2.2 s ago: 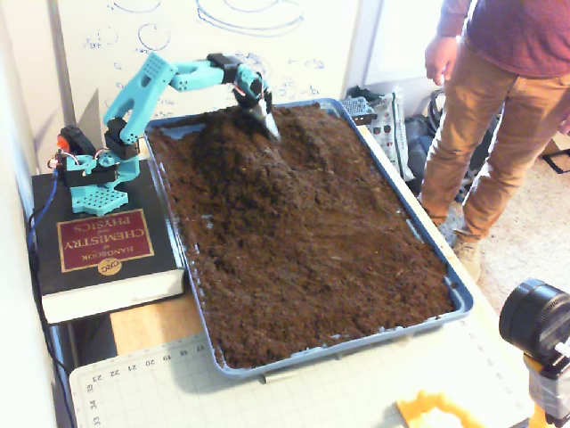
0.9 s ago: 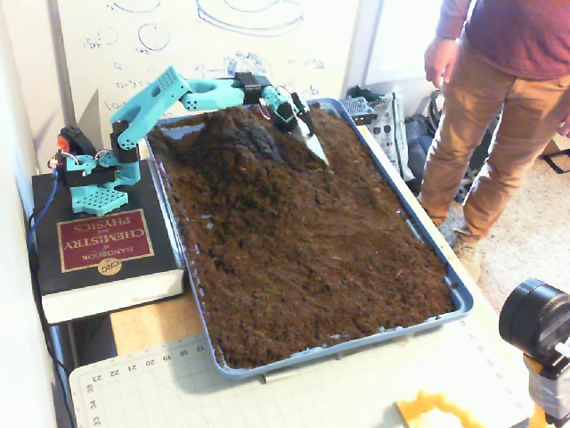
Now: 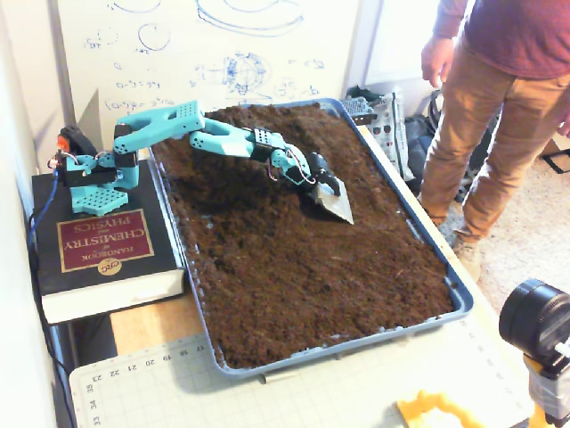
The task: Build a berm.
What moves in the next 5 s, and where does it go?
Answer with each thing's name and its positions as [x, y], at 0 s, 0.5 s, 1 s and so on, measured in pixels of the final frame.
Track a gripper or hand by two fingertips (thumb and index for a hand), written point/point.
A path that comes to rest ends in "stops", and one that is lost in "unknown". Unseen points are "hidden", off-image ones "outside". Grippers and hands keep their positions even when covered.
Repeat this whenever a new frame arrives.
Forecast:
metal trowel blade: [334, 200] [320, 196] [306, 192] [291, 189] [285, 182] [291, 177] [300, 174] [308, 170] [295, 165] [281, 160] [268, 155]
robot gripper: [326, 191]/[339, 194] [313, 189]/[325, 191] [301, 186]/[311, 187] [287, 183]/[296, 184] [281, 177]/[290, 176] [285, 171]/[295, 169] [294, 167]/[304, 166] [302, 163]/[313, 163] [289, 159]/[300, 158] [277, 154]/[286, 152] [265, 150]/[273, 147]

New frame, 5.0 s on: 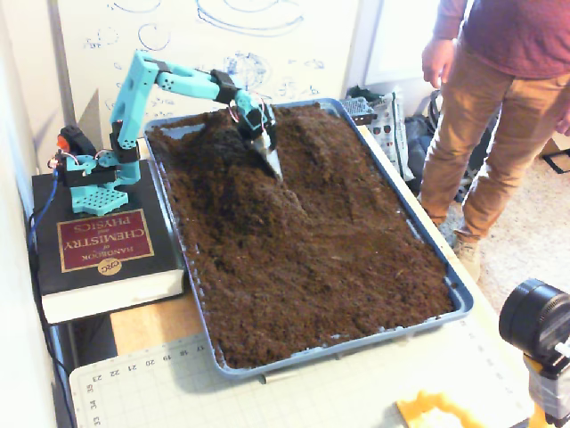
metal trowel blade: [268, 155] [281, 148] [293, 141] [286, 148] [280, 152] [270, 153] [251, 140] [222, 129] [187, 165] [190, 185] [197, 192]
robot gripper: [265, 150]/[273, 147] [276, 142]/[285, 139] [287, 135]/[296, 131] [280, 142]/[288, 138] [273, 146]/[281, 142] [265, 147]/[272, 143] [246, 133]/[255, 129] [217, 122]/[227, 118] [182, 158]/[192, 152] [184, 178]/[194, 174] [191, 184]/[200, 179]
hand on the left: [444, 82]/[436, 88] [446, 81]/[438, 87] [448, 79]/[440, 86] [447, 78]/[439, 84] [445, 77]/[437, 83] [445, 77]/[437, 84] [445, 78]/[437, 85] [446, 79]/[438, 86] [441, 80]/[433, 86] [421, 81]/[413, 87] [416, 84]/[408, 90]
hand on the right: [556, 130]/[566, 135] [557, 130]/[566, 135] [558, 130]/[566, 135] [559, 129]/[567, 134] [559, 128]/[567, 133] [558, 127]/[567, 132] [557, 127]/[566, 132] [556, 128]/[566, 133] [551, 129]/[562, 136] [530, 124]/[541, 136] [529, 123]/[541, 134]

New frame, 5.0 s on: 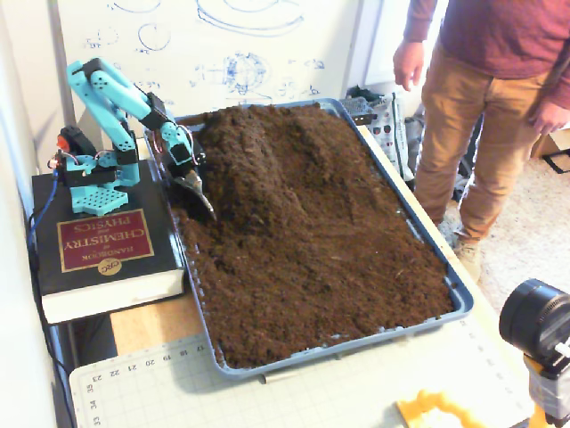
metal trowel blade: [197, 192] [207, 188] [215, 167] [224, 146] [222, 132] [217, 120] [195, 141] [173, 161] [182, 162] [192, 158] [206, 149]
robot gripper: [191, 184]/[200, 179] [202, 180]/[212, 176] [210, 160]/[220, 156] [218, 140]/[227, 137] [213, 126]/[223, 121] [206, 112]/[215, 107] [187, 134]/[196, 129] [168, 155]/[176, 151] [177, 155]/[186, 151] [188, 151]/[196, 146] [201, 144]/[209, 138]
hand on the left: [416, 84]/[408, 90] [422, 86]/[414, 92] [432, 83]/[424, 89] [442, 81]/[434, 87] stops
hand on the right: [529, 123]/[541, 134] [539, 126]/[549, 135] [547, 128]/[556, 135] [554, 130]/[564, 135] [557, 129]/[566, 134] stops

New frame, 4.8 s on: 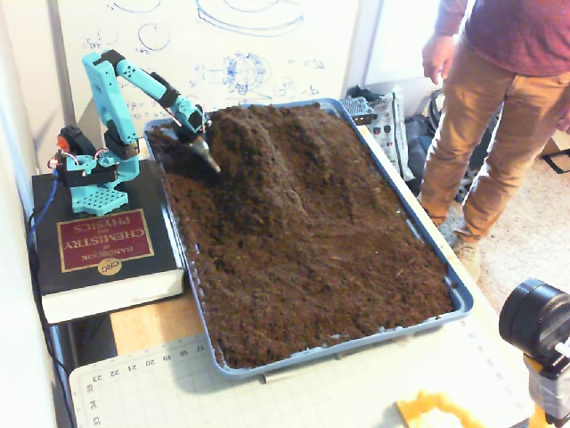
metal trowel blade: [202, 152] [213, 146] [227, 127] [218, 129] [210, 151] [183, 156] [201, 191] [193, 197] [210, 192] [228, 186] [236, 172]
robot gripper: [198, 146]/[206, 141] [207, 140]/[215, 135] [217, 120]/[228, 115] [206, 123]/[217, 118] [198, 143]/[209, 139] [175, 146]/[184, 142] [191, 181]/[200, 175] [187, 188]/[197, 183] [205, 184]/[214, 178] [223, 179]/[233, 174] [229, 165]/[240, 160]

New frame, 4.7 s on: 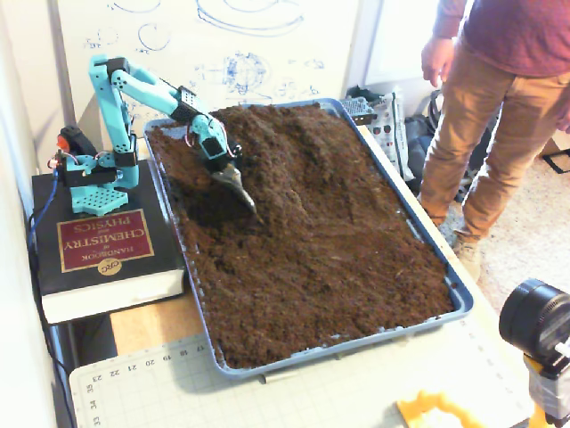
metal trowel blade: [235, 185] [236, 164] [237, 138] [258, 126] [283, 118] [296, 117] [305, 145] [300, 160] [291, 150] [280, 141] [269, 134]
robot gripper: [230, 177]/[240, 172] [229, 157]/[240, 152] [228, 131]/[239, 128] [249, 119]/[259, 117] [275, 111]/[284, 108] [289, 110]/[297, 106] [298, 139]/[307, 135] [294, 154]/[305, 151] [285, 143]/[294, 139] [275, 135]/[283, 131] [265, 128]/[273, 124]

